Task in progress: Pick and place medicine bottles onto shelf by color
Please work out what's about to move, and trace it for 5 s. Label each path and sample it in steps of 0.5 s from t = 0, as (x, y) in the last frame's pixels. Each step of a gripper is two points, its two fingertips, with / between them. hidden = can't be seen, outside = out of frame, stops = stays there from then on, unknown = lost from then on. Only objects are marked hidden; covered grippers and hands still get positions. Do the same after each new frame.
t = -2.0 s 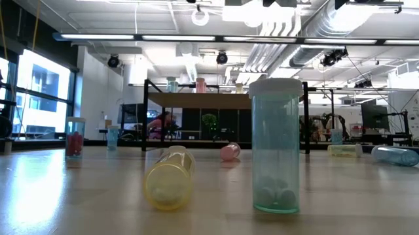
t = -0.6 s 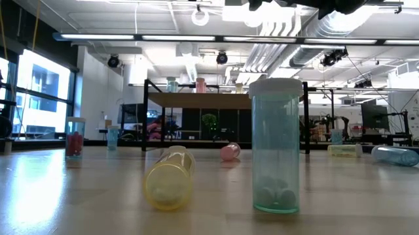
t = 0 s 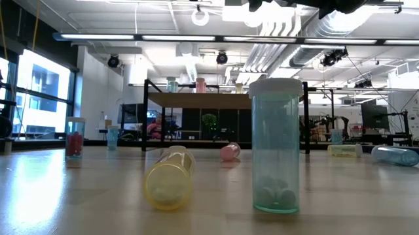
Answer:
yellow medicine bottle with white cap: hidden hidden hidden (228, 3) (219, 13) (215, 27) (216, 30) (218, 33) stops
robot's left gripper: outside outside outside outside (219, 15)/(220, 12) (215, 31)/(217, 27) (219, 37)/(220, 34) stops
robot's right gripper: outside outside outside (223, 4)/(223, 15) (232, 18)/(232, 27) outside (231, 0)/(230, 9) (220, 13)/(219, 21) (217, 15)/(216, 24) stops

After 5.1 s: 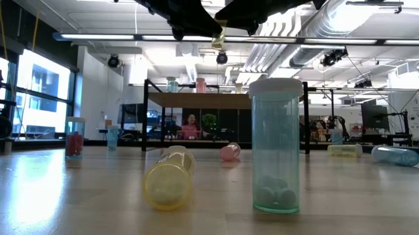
yellow medicine bottle with white cap: (219, 33) (224, 29) (229, 24) (234, 19) (251, 18) (242, 58) (240, 78) (240, 85) stops
robot's left gripper: (219, 35)/(221, 32) (219, 35)/(221, 32) (219, 37)/(221, 31) (212, 36)/(215, 30) (196, 34)/(199, 28) (194, 58)/(197, 52) (193, 63)/(196, 57) stops
robot's right gripper: (216, 18)/(216, 23) (216, 18)/(216, 23) (217, 20)/(217, 24) (232, 7)/(232, 11) (248, 9)/(250, 12) (238, 49)/(241, 52) (235, 71)/(237, 73) (235, 79)/(237, 81) (235, 79)/(237, 81) stops

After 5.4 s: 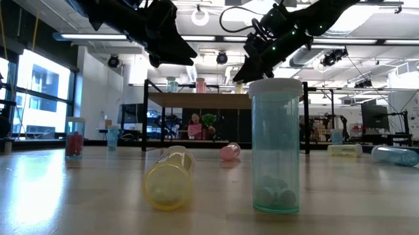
robot's left gripper: (193, 63)/(196, 57) (193, 63)/(196, 57) (193, 63)/(196, 57) (193, 64)/(195, 58) (193, 64)/(195, 58) (177, 81)/(180, 76) (138, 86)/(142, 84) (117, 103)/(121, 102) (99, 100)/(96, 95) (99, 91)/(95, 81) (102, 67)/(96, 48)
robot's right gripper: (235, 83)/(238, 85) (235, 84)/(239, 87) (234, 76)/(238, 78) (247, 54)/(250, 58) (264, 49)/(265, 55) (286, 80)/(287, 86) (289, 89)/(292, 94) (286, 86)/(288, 91) (284, 84)/(286, 90) stops

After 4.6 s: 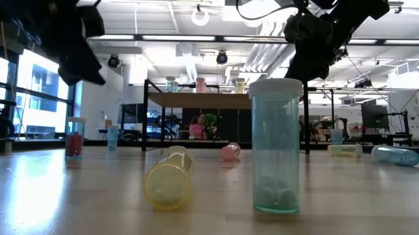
blue medicine bottle with red pills: (75, 138) (75, 138) (75, 138) (75, 138) (75, 138) (75, 138) (75, 138) (79, 136) (87, 133) (113, 127) (149, 110)
robot's left gripper: (104, 82)/(100, 69) (97, 72)/(91, 53) (65, 102)/(62, 85) (47, 142)/(51, 132) (55, 151)/(60, 147) (69, 148)/(74, 146) (74, 154)/(79, 156) (76, 154)/(79, 155) (80, 154)/(82, 155) (116, 147)/(116, 147) (154, 130)/(153, 130)
robot's right gripper: (283, 84)/(286, 89) (283, 84)/(285, 89) (283, 84)/(285, 89) (283, 84)/(285, 89) (282, 83)/(284, 88) (281, 81)/(282, 86) (281, 81)/(282, 87) (281, 81)/(282, 87) (278, 79)/(280, 84) (265, 53)/(264, 61) (250, 22)/(248, 34)

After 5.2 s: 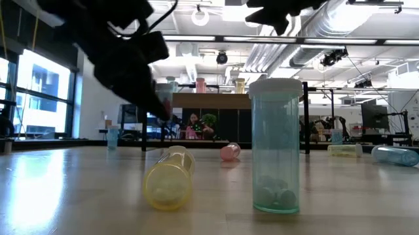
blue medicine bottle with red pills: (164, 102) (174, 92) (175, 89) (178, 87) (184, 83) (185, 82) (187, 81) (202, 70) (235, 40) (262, 60) hidden
robot's left gripper: (169, 120)/(168, 120) (176, 106)/(176, 106) (175, 107)/(175, 106) (181, 103)/(180, 102) (188, 97)/(189, 96) stops
robot's right gripper: (247, 7)/(245, 20) (227, 32)/(225, 42) (199, 57)/(198, 67) (180, 63)/(179, 72) (182, 66)/(181, 73) (182, 67)/(181, 72) (182, 67)/(181, 72) (198, 58)/(198, 63) (230, 23)/(231, 26) (263, 59)/(266, 61) (263, 80)/(266, 81)

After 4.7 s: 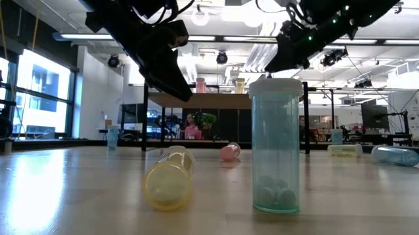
robot's left gripper: (188, 100)/(190, 97) (188, 100)/(190, 97) (188, 100)/(190, 97) (188, 100)/(190, 97) (187, 100)/(190, 97) (181, 102)/(182, 100) (154, 92)/(153, 88) (135, 91)/(132, 86) (133, 84)/(127, 76) (119, 79)/(108, 67) (113, 76)/(99, 64)
robot's right gripper: (265, 70)/(267, 72) (264, 82)/(267, 83) (265, 83)/(268, 85) (265, 85)/(270, 87) (264, 83)/(269, 85) (266, 72)/(271, 74) (270, 51)/(273, 55) (273, 32)/(273, 40) (293, 11)/(284, 28) outside/(268, 5) outside

